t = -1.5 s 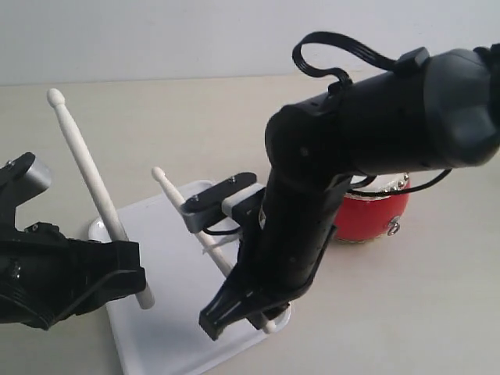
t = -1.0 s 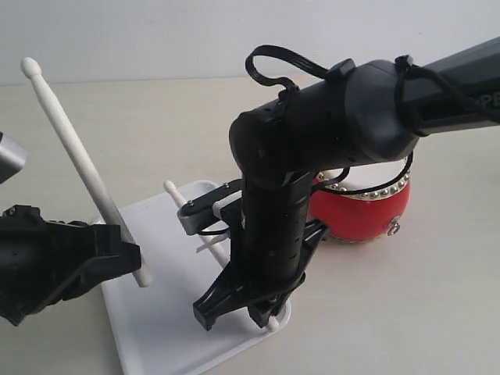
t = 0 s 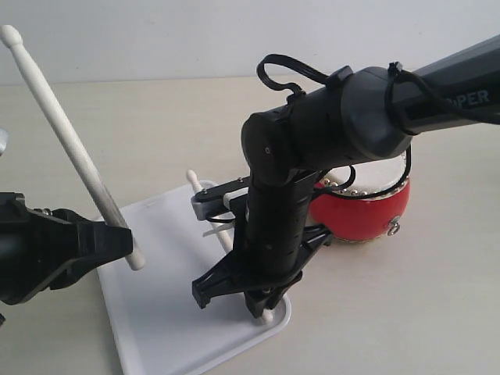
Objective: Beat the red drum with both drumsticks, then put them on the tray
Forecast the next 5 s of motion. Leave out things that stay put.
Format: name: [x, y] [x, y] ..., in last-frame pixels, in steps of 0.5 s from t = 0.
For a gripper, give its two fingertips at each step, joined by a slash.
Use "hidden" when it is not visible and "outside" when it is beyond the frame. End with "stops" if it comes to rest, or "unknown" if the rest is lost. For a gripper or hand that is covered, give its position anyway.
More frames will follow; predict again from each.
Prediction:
white wooden drumstick: [73, 149] [73, 148] [73, 148] [97, 180] [126, 220] [150, 254] [151, 265] [152, 273] [152, 273] [165, 284] [165, 284]
white wooden drumstick: [229, 246] [230, 251] [230, 255] stops
robot's left gripper: [119, 244]/[132, 242] [118, 244]/[131, 241] [118, 243]/[131, 240] [121, 247]/[133, 241] [181, 308]/[193, 297] [188, 327]/[201, 318] [185, 338]/[199, 330] [182, 345]/[197, 337] [182, 344]/[196, 336] [178, 346]/[200, 334] [192, 318]/[193, 318]
robot's right gripper: [252, 310]/[264, 303] [249, 306]/[261, 300] [249, 310]/[269, 298] [239, 248]/[261, 235] [281, 190]/[305, 173] [288, 194]/[312, 177] [288, 196]/[312, 178] [288, 196]/[312, 179] [288, 196]/[312, 179] [287, 196]/[312, 179] [287, 198]/[308, 181]

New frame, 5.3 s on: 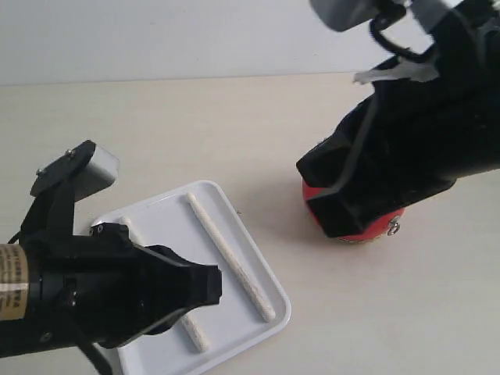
robot's left gripper: [218, 286]/[219, 285] [260, 245]/[261, 246] [261, 244]/[261, 245] [130, 159]/[131, 159] outside outside outside outside stops
robot's right gripper: [306, 172]/[307, 172] [370, 237]/[370, 237] [364, 251]/[364, 251] [364, 252]/[364, 252] [364, 252]/[364, 252] [364, 252]/[364, 252] [363, 252]/[363, 252] [362, 253]/[363, 252] [362, 253]/[363, 252] [383, 225]/[383, 225] outside

